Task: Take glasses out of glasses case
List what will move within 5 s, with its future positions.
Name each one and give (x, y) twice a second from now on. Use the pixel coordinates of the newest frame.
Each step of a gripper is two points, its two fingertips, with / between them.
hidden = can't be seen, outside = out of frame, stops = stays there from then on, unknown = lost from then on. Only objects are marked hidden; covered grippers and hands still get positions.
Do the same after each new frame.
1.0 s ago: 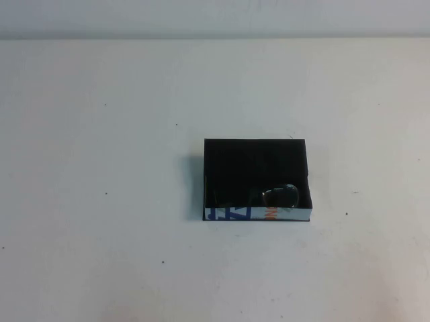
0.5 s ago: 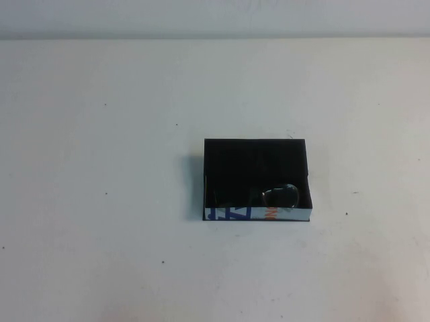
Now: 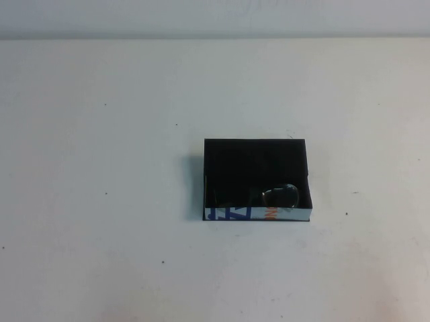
black-framed glasses: (257, 197) (257, 197) (257, 197) (257, 197) (258, 202) (259, 206) (259, 206) (258, 204) (257, 202) (263, 143) (299, 160)
black glasses case with printed side: (257, 180) (257, 180) (257, 180) (257, 180) (258, 185) (259, 188) (259, 188) (259, 187) (258, 186) (256, 177) (255, 175)
robot's right gripper: outside outside outside (412, 195)/(416, 190) (319, 196)/(316, 166) (266, 179)/(264, 159) (262, 195)/(260, 174) (259, 198)/(258, 178) (258, 201)/(257, 183) (259, 144)/(260, 140) (374, 187)/(379, 187)

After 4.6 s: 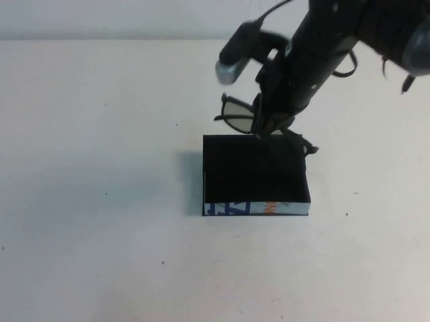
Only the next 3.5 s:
black-framed glasses: (265, 129) (308, 168) (351, 207) (376, 230) stops
robot's right gripper: (268, 123)/(271, 119) (388, 200)/(393, 201) (386, 220)/(402, 221) outside outside outside outside outside

